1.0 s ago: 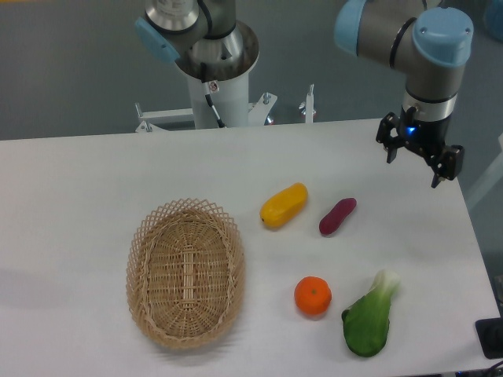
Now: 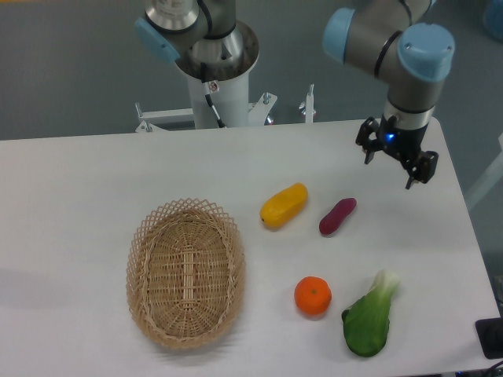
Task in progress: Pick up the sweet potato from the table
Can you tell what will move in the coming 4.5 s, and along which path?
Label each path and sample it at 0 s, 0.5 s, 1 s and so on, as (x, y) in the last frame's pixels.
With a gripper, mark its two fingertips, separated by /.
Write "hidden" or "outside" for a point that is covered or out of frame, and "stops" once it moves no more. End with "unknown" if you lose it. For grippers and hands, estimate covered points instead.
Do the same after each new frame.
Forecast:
purple sweet potato: (337, 216) (337, 216) (337, 216) (337, 216) (337, 216) (337, 216) (358, 217) (382, 207) (405, 183) (416, 169)
gripper: (409, 183)/(372, 160) (376, 198)/(342, 174) (364, 210)/(332, 187) (358, 216)/(327, 192) (354, 218)/(329, 199) (348, 215)/(337, 206) (369, 218)/(360, 211) (396, 202)/(385, 195) (420, 175)/(409, 169) (430, 165)/(418, 158)

